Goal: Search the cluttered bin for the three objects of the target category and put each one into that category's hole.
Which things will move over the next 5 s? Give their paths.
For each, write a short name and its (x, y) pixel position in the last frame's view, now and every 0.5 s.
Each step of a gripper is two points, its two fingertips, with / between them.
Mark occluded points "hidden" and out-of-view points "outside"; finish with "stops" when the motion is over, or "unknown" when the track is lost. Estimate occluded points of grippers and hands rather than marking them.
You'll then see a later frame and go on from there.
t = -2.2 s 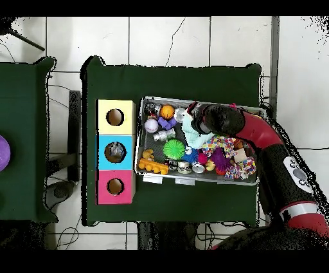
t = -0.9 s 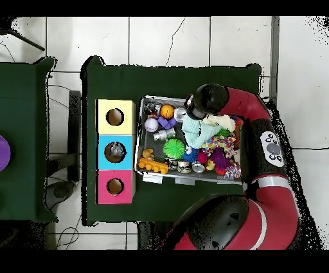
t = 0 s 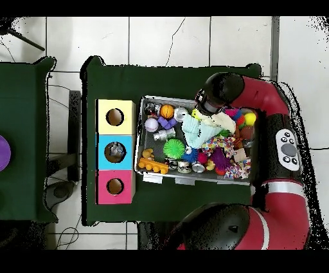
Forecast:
gripper: (205, 106)/(205, 106) (224, 100)/(224, 100) (236, 100)/(236, 100) (234, 101)/(234, 101) (230, 102)/(230, 102) (231, 106)/(231, 106) (243, 110)/(243, 110) (248, 113)/(248, 113) (241, 117)/(241, 117) (233, 115)/(233, 115) (230, 114)/(230, 114)

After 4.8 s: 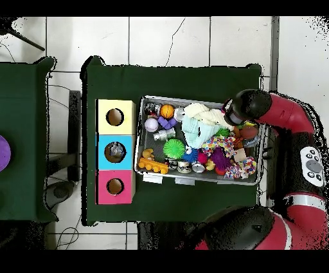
cream cloth: (208, 116) (206, 115) (194, 115) (179, 118) (168, 121) (162, 129) stops
light blue cloth: (198, 132) (198, 132) (195, 133) (188, 135) (187, 136) (187, 135) (187, 135) stops
gripper: (231, 114)/(231, 114) (228, 115)/(228, 115) (208, 119)/(208, 119) (188, 121)/(188, 121) (174, 123)/(174, 123) (162, 125)/(162, 125) (162, 125)/(162, 125) (186, 124)/(186, 124) (219, 120)/(219, 120) (224, 121)/(224, 121) (216, 116)/(216, 116)

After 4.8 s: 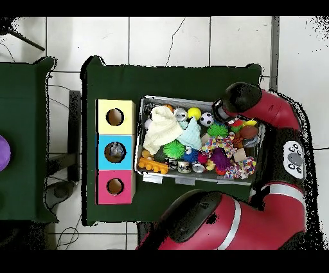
cream cloth: (161, 129) (161, 129) (161, 129) (161, 129) (160, 129) (158, 129) (156, 129) (155, 128) (155, 128) stops
light blue cloth: (189, 134) (189, 134) (189, 134) (189, 135) (185, 136) (179, 139) (174, 141) (171, 142) (172, 141) (174, 140) (176, 139)
gripper: (219, 117)/(219, 117) (215, 115)/(215, 115) (211, 118)/(211, 118) (200, 129)/(200, 129) (184, 134)/(184, 134) (172, 137)/(172, 137) (161, 135)/(161, 135) (147, 135)/(147, 135) (151, 133)/(151, 133) (185, 128)/(185, 128) (209, 121)/(209, 121)

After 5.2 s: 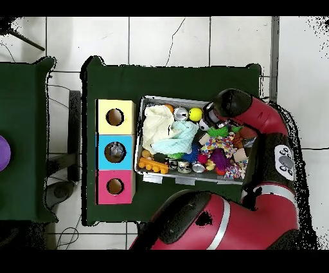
gripper: (210, 120)/(210, 120) (209, 113)/(209, 113) (207, 114)/(207, 114) (202, 118)/(202, 118) (202, 117)/(202, 117) (195, 118)/(195, 118) (188, 121)/(188, 121) (192, 119)/(192, 119) (189, 121)/(189, 121) (188, 121)/(188, 121) (186, 123)/(186, 123)

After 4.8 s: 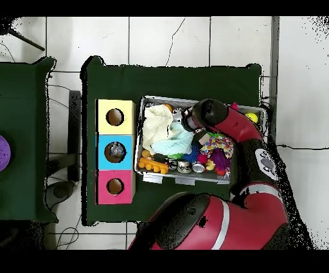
light blue cloth: (174, 141) (172, 143) (168, 146) (168, 147) (169, 144) (170, 143) (172, 142) stops
small orange basketball: (166, 110) (166, 109) (166, 109) hidden (178, 112) hidden hidden (178, 112) stops
silver can: (178, 115) (177, 117) (174, 123) hidden hidden hidden (168, 133) stops
gripper: (187, 123)/(187, 123) (183, 125)/(183, 125) (178, 128)/(178, 128) (167, 132)/(167, 132) (137, 141)/(137, 141) (137, 137)/(137, 137) (180, 125)/(180, 125) (192, 125)/(192, 125) (185, 126)/(185, 126) (204, 127)/(204, 127) (230, 125)/(230, 125)

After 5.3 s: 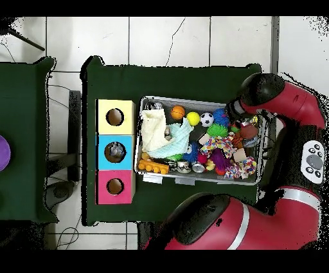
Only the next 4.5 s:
gripper: (233, 123)/(233, 123) (225, 122)/(225, 122) (218, 121)/(218, 121) (209, 124)/(209, 124) (200, 128)/(200, 128) (197, 126)/(197, 126) (220, 119)/(220, 119) (236, 119)/(236, 119) (238, 123)/(238, 123) (253, 125)/(253, 125)

